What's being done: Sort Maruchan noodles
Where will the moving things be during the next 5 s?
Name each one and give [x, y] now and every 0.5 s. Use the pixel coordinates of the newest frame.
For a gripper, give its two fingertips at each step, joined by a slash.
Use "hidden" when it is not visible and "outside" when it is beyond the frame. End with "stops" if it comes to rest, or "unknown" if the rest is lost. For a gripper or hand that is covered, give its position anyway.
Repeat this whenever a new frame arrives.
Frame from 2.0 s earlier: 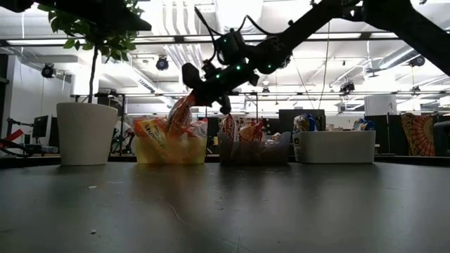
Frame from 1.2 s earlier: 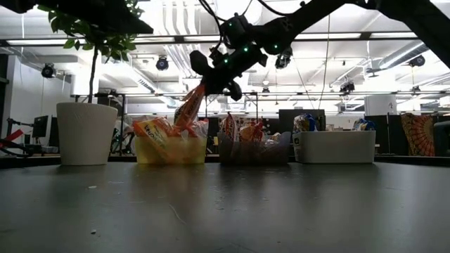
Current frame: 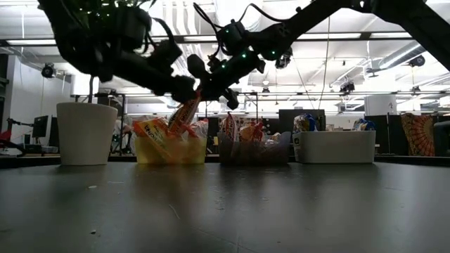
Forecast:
orange Maruchan noodle packet: [184, 114] [183, 115] [183, 112] [181, 112] [182, 122] [182, 128] stops
left gripper: [187, 103]/[196, 96] [189, 113]/[196, 103] [190, 100]/[196, 91] [185, 94]/[193, 86] [183, 108]/[193, 99] [177, 117]/[192, 108] [174, 122]/[190, 112] [172, 121]/[185, 117] [174, 111]/[186, 106] [177, 96]/[191, 91] [175, 106]/[197, 104]
right gripper: [198, 98]/[195, 94] [198, 98]/[195, 94] [195, 95]/[191, 90] [189, 89]/[186, 87] [187, 104]/[185, 101] [186, 113]/[184, 110] [188, 111]/[186, 108] [201, 92]/[199, 90] [224, 71]/[222, 69] [243, 66]/[241, 63] [250, 65]/[248, 62]

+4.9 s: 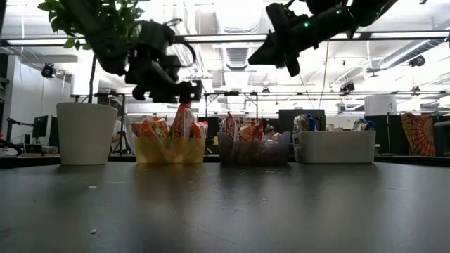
orange Maruchan noodle packet: [181, 127] [180, 136] stops
left gripper: [176, 103]/[198, 100] [174, 120]/[195, 120] [179, 110]/[195, 110] [187, 94]/[196, 93] [194, 77]/[196, 75] [160, 69]/[161, 66] [137, 64]/[137, 60] [128, 64]/[129, 60] [120, 63]/[121, 60] [119, 70]/[119, 66] [121, 78]/[121, 73]
right gripper: [250, 64]/[247, 61] [251, 67]/[249, 64] [256, 69]/[255, 67] [263, 72]/[262, 69] [270, 74]/[269, 72] [293, 75]/[292, 72] [313, 72]/[312, 68] [328, 61]/[327, 58] [342, 51]/[341, 48] [348, 51]/[347, 48] [347, 57]/[346, 54]

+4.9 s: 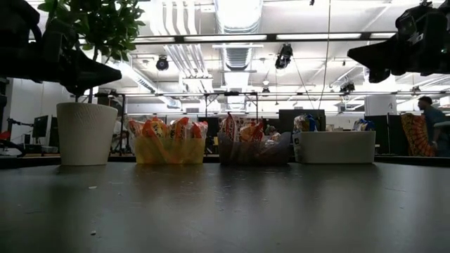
right gripper: [347, 56]/[347, 52] [346, 64]/[345, 61] [346, 69]/[345, 66] stops

